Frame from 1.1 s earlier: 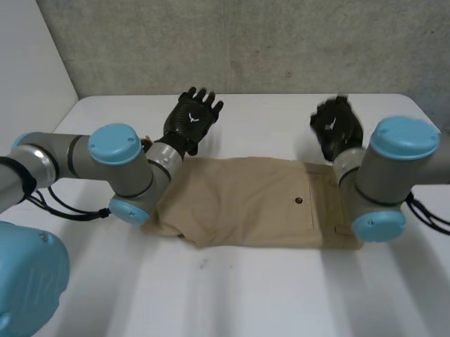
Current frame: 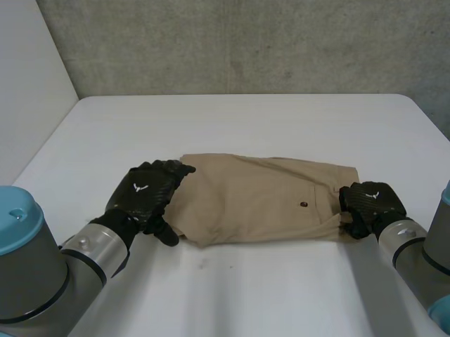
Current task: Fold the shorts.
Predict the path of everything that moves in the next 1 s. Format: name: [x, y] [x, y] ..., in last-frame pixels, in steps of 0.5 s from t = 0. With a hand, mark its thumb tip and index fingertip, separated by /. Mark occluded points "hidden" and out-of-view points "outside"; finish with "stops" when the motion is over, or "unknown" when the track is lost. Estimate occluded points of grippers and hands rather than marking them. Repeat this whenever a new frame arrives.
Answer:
khaki shorts: [256, 199] [302, 211] [255, 211]
left black robot hand: [174, 242]/[193, 169] [169, 241]/[189, 168] [169, 230]/[188, 155]
right black robot hand: [346, 227]/[343, 206] [400, 218]/[379, 185] [244, 254]/[194, 206]

